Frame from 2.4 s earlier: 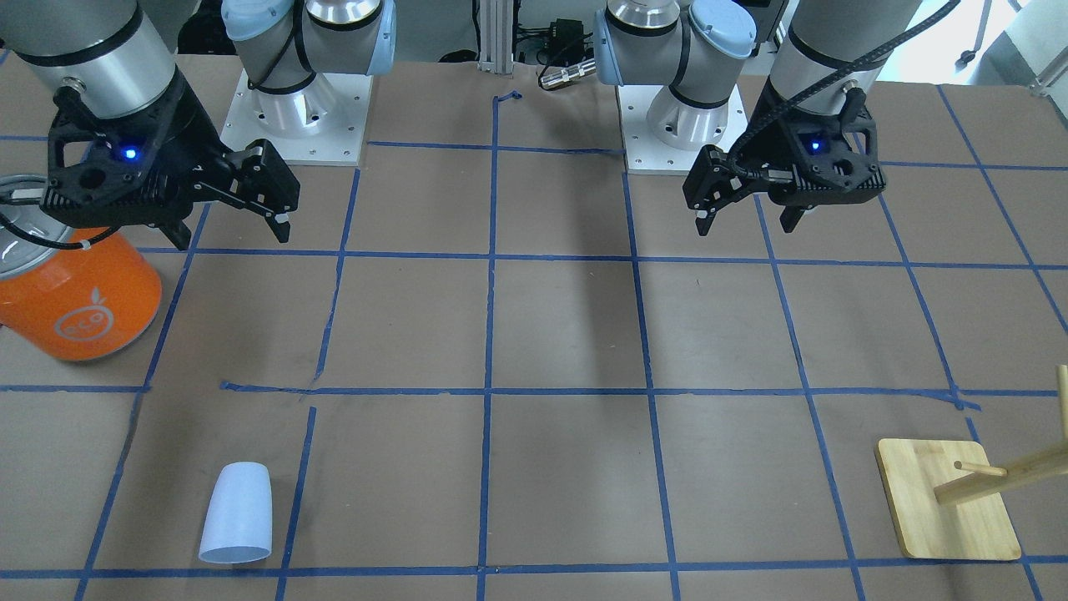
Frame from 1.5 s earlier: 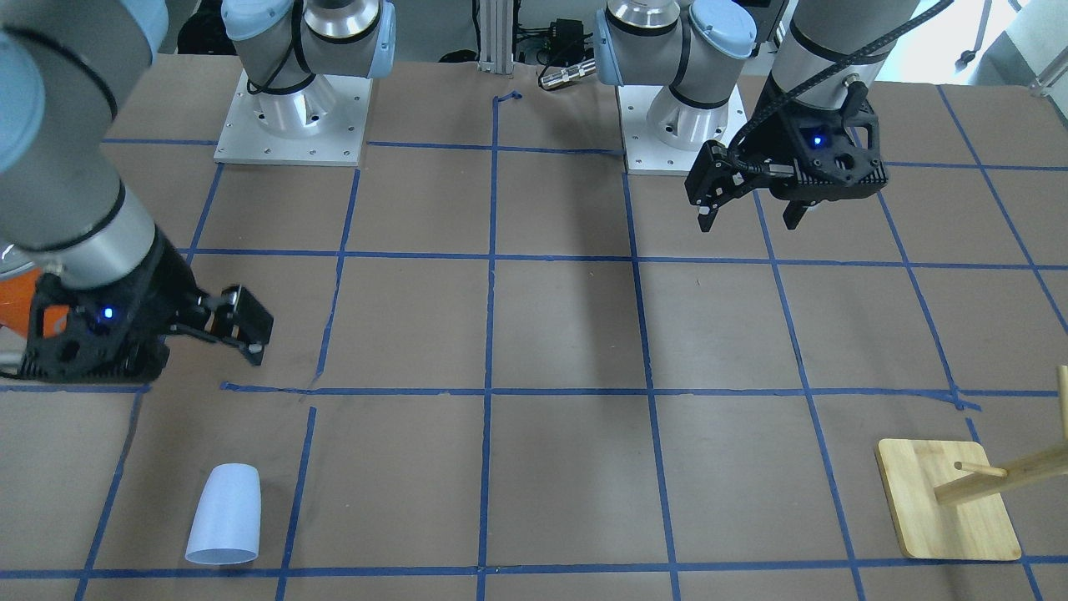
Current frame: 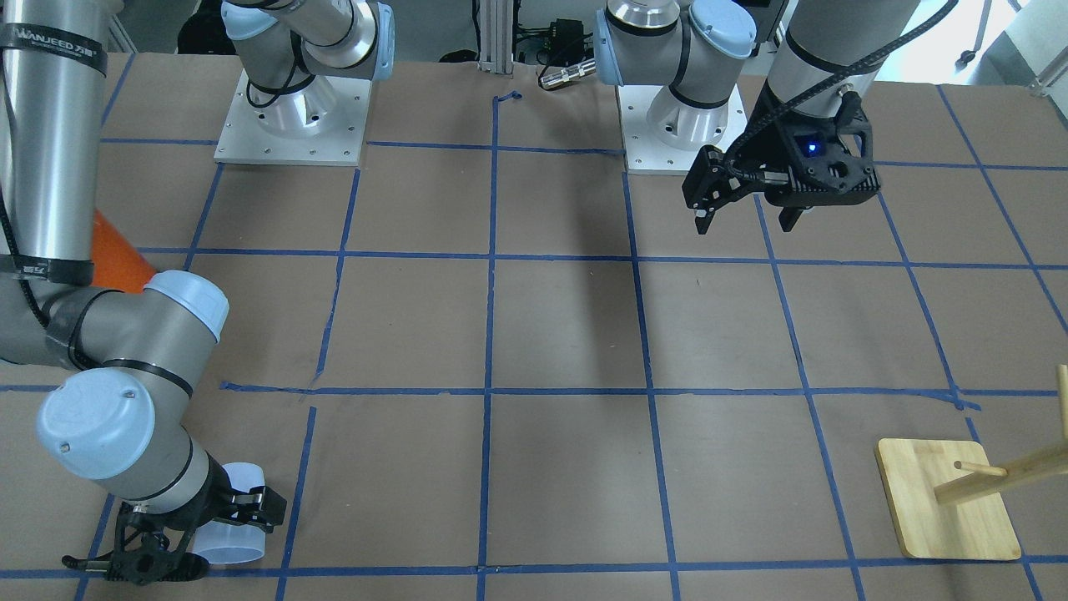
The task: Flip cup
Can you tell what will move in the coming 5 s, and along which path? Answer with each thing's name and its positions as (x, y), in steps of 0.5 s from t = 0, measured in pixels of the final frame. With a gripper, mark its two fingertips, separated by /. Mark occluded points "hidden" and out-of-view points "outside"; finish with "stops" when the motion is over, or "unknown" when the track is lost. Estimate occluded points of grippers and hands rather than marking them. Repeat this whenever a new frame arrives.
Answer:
pale blue cup: (232, 514) hidden hidden hidden hidden (537, 402) (534, 407) (529, 416) stops
robot's left gripper: (779, 227)/(702, 230) (779, 226)/(702, 229) (782, 224)/(706, 228) (783, 225)/(707, 229) (792, 227)/(716, 232) (822, 224)/(747, 233) (822, 223)/(747, 231) (818, 224)/(744, 232) stops
robot's right gripper: (270, 526)/(198, 526) (264, 535)/(197, 536) (291, 511)/(224, 517) (461, 435)/(403, 457) (548, 394)/(505, 427) (569, 377)/(549, 421) (554, 384)/(554, 433) (546, 389)/(548, 438) (546, 393)/(546, 442) (543, 382)/(543, 442) (501, 373)/(484, 436)

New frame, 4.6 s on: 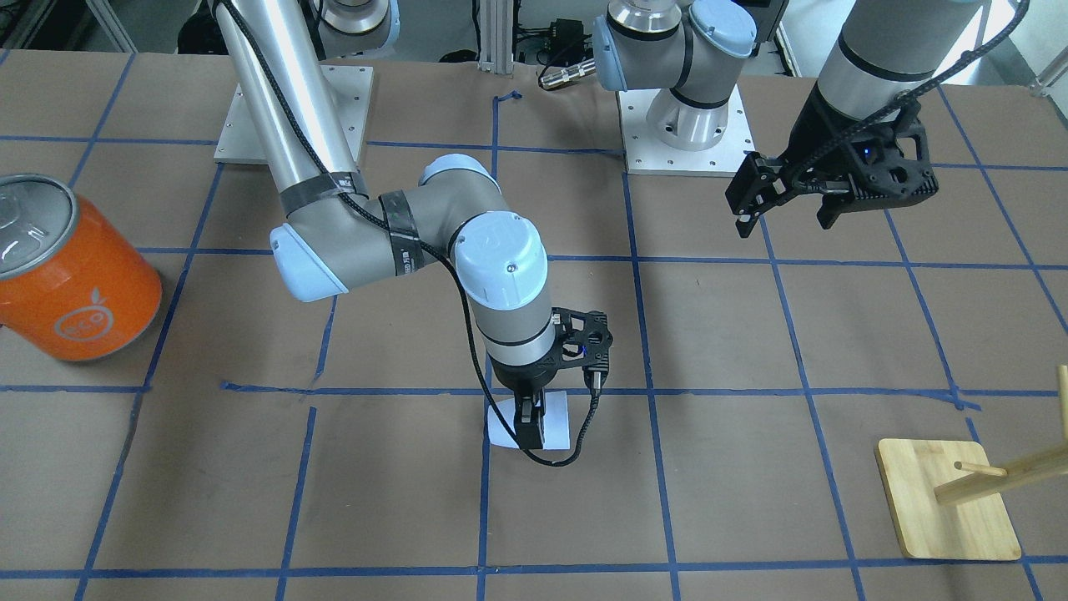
pale blue cup: (529, 421) (529, 421) (529, 421) (529, 421) (529, 421) (529, 421) (540, 425) (553, 431) (592, 438) (662, 448) (706, 457)
robot's left gripper: (817, 225)/(743, 233) (812, 233)/(739, 241) (770, 291)/(703, 296) (695, 379)/(634, 380) (626, 417)/(572, 416) (588, 417)/(536, 416) (555, 414)/(518, 414) (550, 424)/(530, 426) (589, 442)/(586, 442) (652, 451)/(648, 452) (721, 471)/(717, 471)
robot's right gripper: (540, 378)/(539, 438) (479, 356)/(452, 420) (374, 200)/(305, 251) (295, 186)/(199, 212) (246, 219)/(145, 221) (244, 228)/(147, 222) (252, 226)/(157, 219) (262, 224)/(167, 217) (263, 223)/(168, 216) (267, 223)/(173, 216) (265, 226)/(177, 220)

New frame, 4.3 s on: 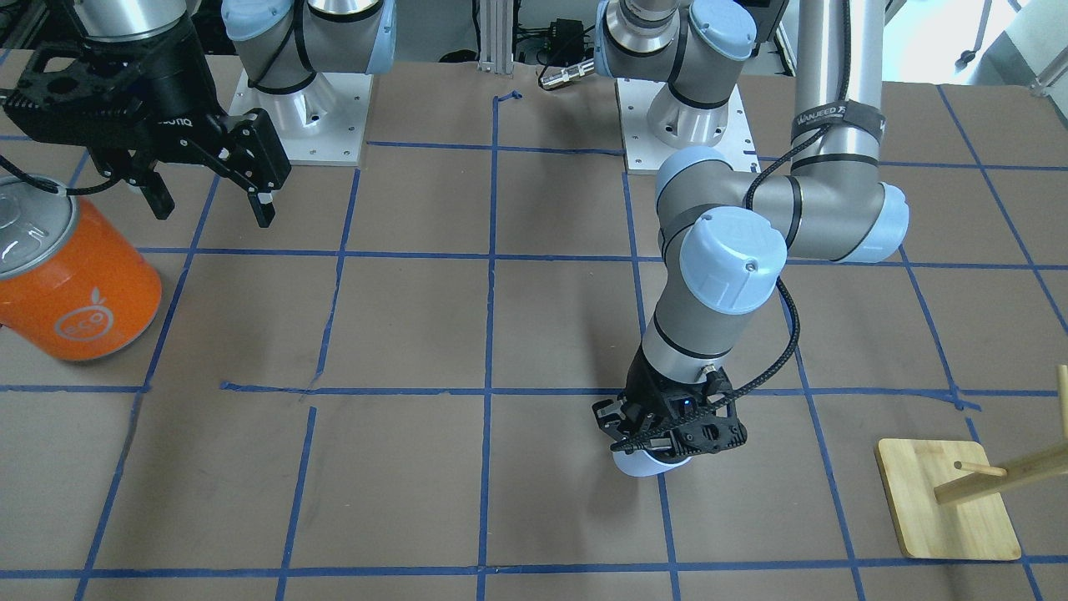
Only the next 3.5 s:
pale blue cup: (649, 446) (693, 455) (736, 463) (758, 467) stops
robot's left gripper: (629, 446)/(625, 447) (706, 467)/(702, 467) (741, 473)/(737, 474) (755, 472)/(728, 475) (782, 414)/(713, 424) (812, 298)/(735, 308) (795, 224)/(718, 232) (784, 206)/(708, 211)
robot's right gripper: (266, 222)/(173, 215) (267, 225)/(175, 219) (246, 235)/(196, 232) (218, 239)/(217, 239) (244, 237)/(195, 234) (264, 230)/(169, 224) (270, 235)/(178, 230) (268, 239)/(176, 232)

